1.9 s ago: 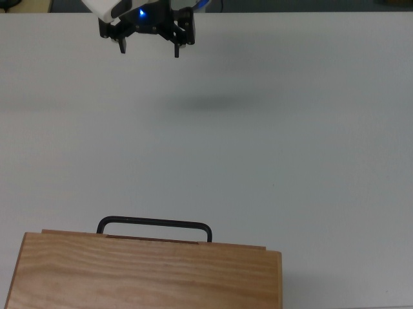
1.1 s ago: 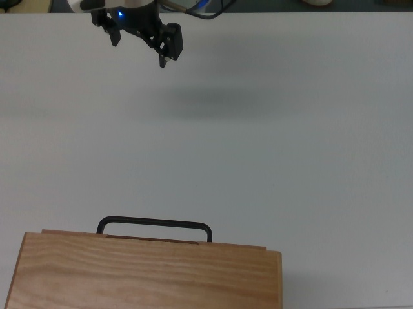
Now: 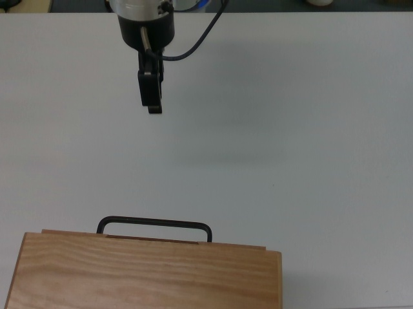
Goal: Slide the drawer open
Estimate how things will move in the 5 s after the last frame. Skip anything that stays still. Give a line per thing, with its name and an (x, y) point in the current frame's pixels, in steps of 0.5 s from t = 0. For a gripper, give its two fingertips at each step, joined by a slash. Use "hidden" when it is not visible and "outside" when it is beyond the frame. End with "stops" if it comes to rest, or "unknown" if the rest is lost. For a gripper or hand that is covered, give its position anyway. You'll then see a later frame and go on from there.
wooden drawer with black handle: (148, 308) (148, 308) (148, 308) (148, 308) (148, 308) (150, 295) (155, 261) (157, 241) stops
gripper: (161, 73)/(158, 110) (171, 147)/(162, 174) (167, 190)/(157, 210) (159, 218)/(152, 230) (158, 226)/(156, 229) (159, 212)/(158, 216) (162, 181)/(161, 185) (164, 136)/(162, 141) (162, 128)/(161, 132) (160, 139)/(160, 151) (163, 147)/(163, 163)

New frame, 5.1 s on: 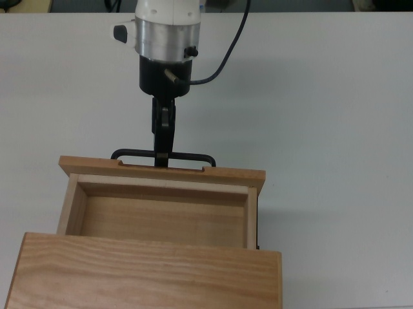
wooden drawer with black handle: (157, 241) (158, 236) (161, 214) (164, 193) (169, 174) (169, 170) stops
gripper: (163, 151)/(164, 165) (163, 157)/(163, 162) (164, 133)/(163, 138) (166, 108)/(166, 113) (168, 85)/(168, 91) (173, 52)/(172, 67) (169, 15)/(174, 49) outside/(185, 27) (148, 2)/(194, 21) (140, 3)/(188, 8) (138, 8)/(187, 11)

